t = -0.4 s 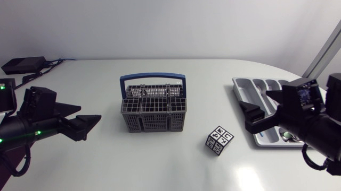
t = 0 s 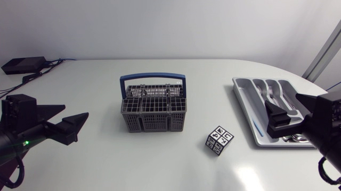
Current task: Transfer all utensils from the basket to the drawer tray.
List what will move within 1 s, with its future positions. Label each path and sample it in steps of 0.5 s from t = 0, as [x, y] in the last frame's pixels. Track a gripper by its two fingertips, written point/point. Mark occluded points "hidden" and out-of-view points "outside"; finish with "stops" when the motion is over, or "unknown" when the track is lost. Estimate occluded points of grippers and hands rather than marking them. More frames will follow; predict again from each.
robot's left gripper: [65, 105]/[90, 114] [53, 111]/[81, 118] [47, 117]/[76, 120]
robot's right gripper: [263, 103]/[296, 96] [267, 113]/[299, 111] [268, 118]/[298, 118]

